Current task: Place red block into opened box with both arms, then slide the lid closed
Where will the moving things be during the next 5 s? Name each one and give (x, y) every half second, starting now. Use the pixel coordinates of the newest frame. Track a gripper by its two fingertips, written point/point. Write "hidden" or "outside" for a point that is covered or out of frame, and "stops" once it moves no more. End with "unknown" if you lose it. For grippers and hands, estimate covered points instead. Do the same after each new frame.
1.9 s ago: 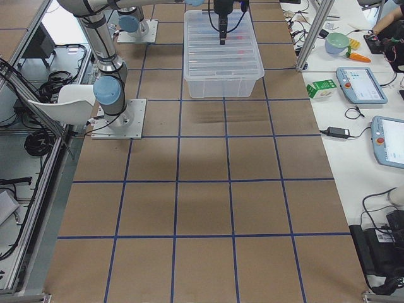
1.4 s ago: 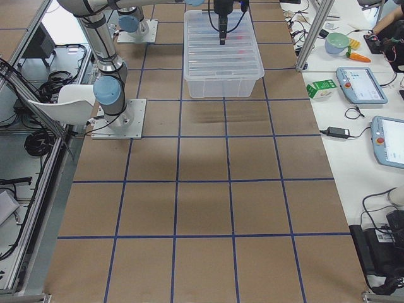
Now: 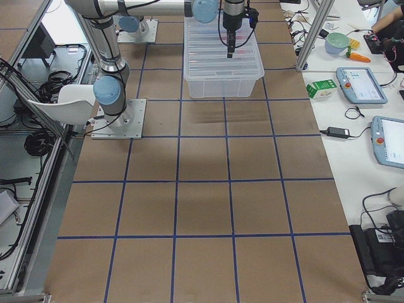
clear ribbed plastic lid: (221, 42) (221, 42) (221, 42) (221, 43) (221, 45) (221, 48) (222, 58) (222, 65) (223, 67) stops
robot's left gripper: outside outside outside outside outside outside outside (217, 1)/(215, 8) (218, 8)/(217, 14) (219, 14)/(219, 20) (219, 18)/(219, 22)
robot's right gripper: (230, 46)/(231, 58) (231, 61)/(233, 74) (230, 70)/(233, 82) (229, 75)/(232, 88) (231, 81)/(234, 94) (233, 89)/(236, 103) (233, 99)/(235, 114) (233, 106)/(234, 121) (232, 109)/(234, 124) (233, 108)/(234, 124) (235, 97)/(236, 114)

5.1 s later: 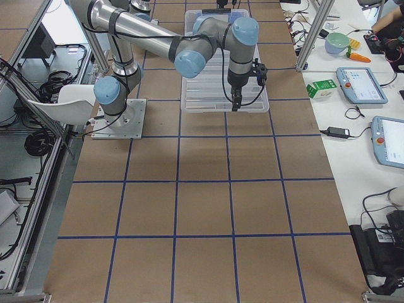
robot's left gripper: (219, 19)/(219, 22) (223, 11)/(223, 13) outside outside (222, 10)/(223, 13) (218, 24)/(218, 27) (217, 32)/(218, 35) (218, 37)/(218, 40) (216, 40)/(217, 43) (215, 41)/(216, 44) (216, 38)/(217, 44)
robot's right gripper: (233, 91)/(234, 107) (225, 68)/(226, 84) (227, 41)/(226, 55) (228, 34)/(228, 47) stops

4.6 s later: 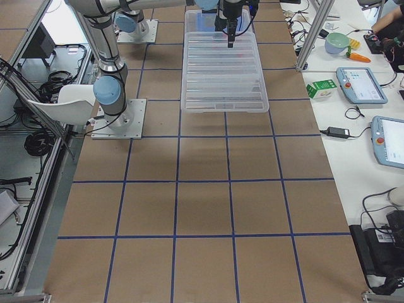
clear ribbed plastic lid: (223, 70) (223, 70) (223, 70) (223, 70) (223, 70) (223, 70) (223, 70) (223, 70) (223, 69) (223, 65) (223, 59)
robot's left gripper: (215, 41)/(216, 45) (216, 36)/(218, 43) (220, 24)/(222, 32) (221, 6)/(222, 14) outside outside stops
robot's right gripper: (230, 34)/(230, 47) (230, 34)/(230, 47) (230, 34)/(230, 47) (234, 42)/(235, 55) (236, 63)/(240, 79) (230, 97)/(233, 115) (229, 114)/(232, 132) (227, 118)/(230, 135) (225, 117)/(227, 134) (226, 111)/(228, 127) (228, 101)/(230, 116)

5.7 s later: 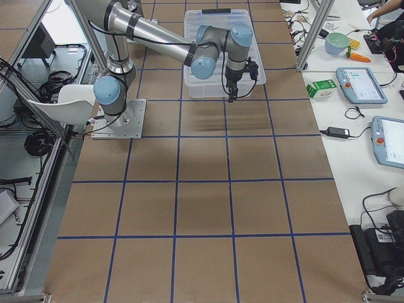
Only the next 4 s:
robot's right gripper: (229, 85)/(231, 99) (230, 79)/(232, 92) (234, 76)/(237, 89) (233, 53)/(235, 67) (224, 38)/(226, 51) (222, 31)/(224, 43) stops

